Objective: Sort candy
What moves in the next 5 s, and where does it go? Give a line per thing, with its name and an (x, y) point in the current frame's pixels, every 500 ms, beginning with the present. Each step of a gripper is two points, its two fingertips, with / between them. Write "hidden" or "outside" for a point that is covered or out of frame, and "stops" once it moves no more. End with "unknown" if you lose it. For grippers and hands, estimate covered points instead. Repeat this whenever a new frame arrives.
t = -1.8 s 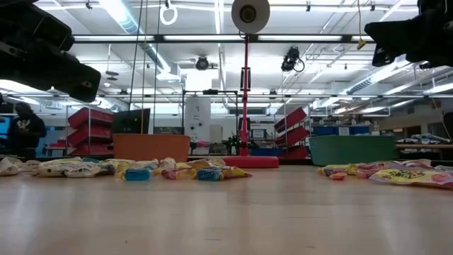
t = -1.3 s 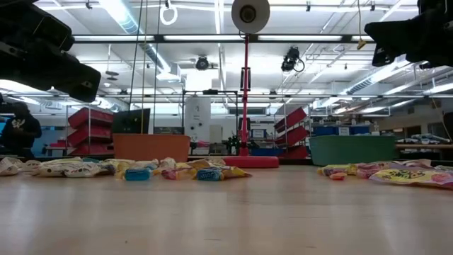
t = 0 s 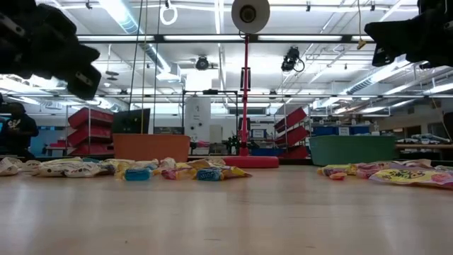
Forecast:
robot's left gripper: (97, 52)/(97, 52) (102, 14)/(101, 14) outside outside outside (115, 15)/(115, 15) (143, 32)/(143, 32) (140, 74)/(140, 74) (116, 119)/(116, 119) (121, 135)/(121, 135) (120, 151)/(121, 151)
robot's right gripper: (367, 30)/(367, 30) (367, 27)/(367, 27) (368, 19)/(368, 19) (372, 3)/(372, 3) (367, 8)/(367, 8) outside (311, 9)/(311, 9) (287, 33)/(287, 33) (285, 55)/(285, 55) (283, 69)/(283, 69) (283, 70)/(283, 70)

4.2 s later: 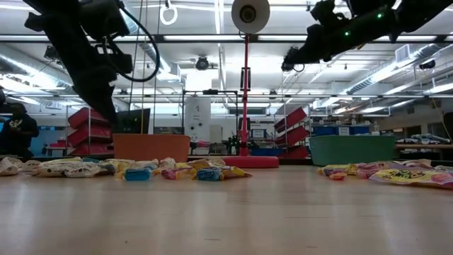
robot's left gripper: (116, 125)/(116, 125) (125, 141)/(125, 141) (120, 152)/(120, 152) (119, 151)/(120, 152) (121, 149)/(121, 152) (118, 153)/(118, 156) (115, 159)/(114, 162) stops
robot's right gripper: (284, 64)/(284, 64) (283, 69)/(283, 69) (283, 70)/(283, 70) (283, 70)/(283, 70) (285, 77)/(285, 77) stops

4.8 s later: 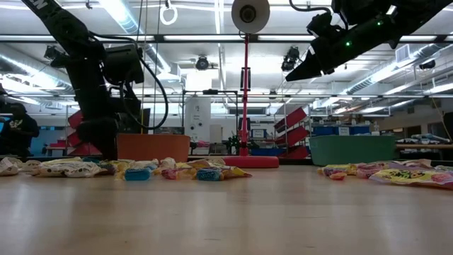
white wrapped candy: (119, 164) (119, 164) (119, 164) (119, 164) (119, 164) (119, 164) (119, 164) (118, 162) (125, 145) (132, 82) (76, 4)
robot's left gripper: (115, 158)/(115, 162) (115, 158)/(115, 161) (115, 158)/(115, 161) (115, 158)/(115, 162) (116, 158)/(116, 162) (115, 162)/(115, 166) (115, 162)/(114, 166) (116, 163)/(116, 164) (124, 148)/(124, 148) (143, 82)/(143, 82) outside

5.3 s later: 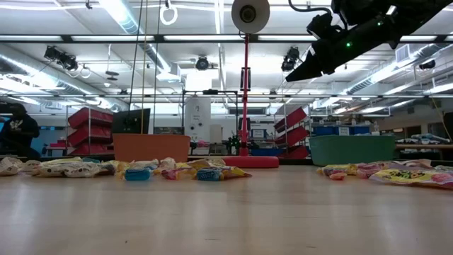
robot's left gripper: outside outside outside outside outside outside outside outside (53, 11)/(41, 11) (115, 32)/(109, 35) (141, 28)/(135, 26)
robot's right gripper: (286, 80)/(287, 80) (287, 83)/(287, 83) (285, 80)/(285, 80) (285, 80)/(285, 80) (285, 80)/(285, 80) (285, 80)/(285, 80) (285, 80)/(285, 80) (276, 52)/(276, 53) (274, 12)/(273, 14) (274, 3)/(273, 6) (274, 12)/(273, 14)

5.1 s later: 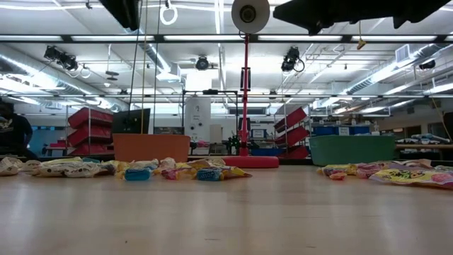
robot's left gripper: (134, 33)/(127, 31) (72, 88)/(63, 87) (19, 131)/(5, 131) (11, 149)/outside (14, 149)/outside (12, 149)/outside (12, 148)/outside (12, 150)/outside (7, 154)/outside (18, 154)/outside (19, 155)/outside
robot's right gripper: (274, 13)/(273, 15) (275, 19)/(274, 21) (275, 20)/(274, 23) (275, 23)/(275, 26) (275, 23)/(275, 26) (276, 26)/(275, 29) stops

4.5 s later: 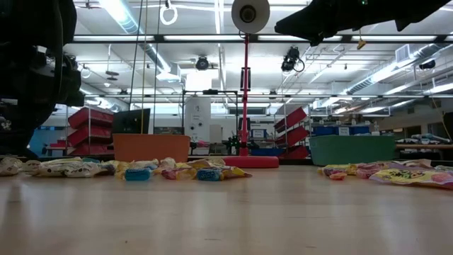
white wrapped candy: (8, 166) (7, 167) (7, 167) (6, 168) (11, 121) (15, 75) (19, 38) hidden hidden hidden hidden
robot's left gripper: (18, 154)/outside (19, 155)/outside (2, 164)/outside outside outside (34, 105)/(34, 105) outside outside outside outside outside

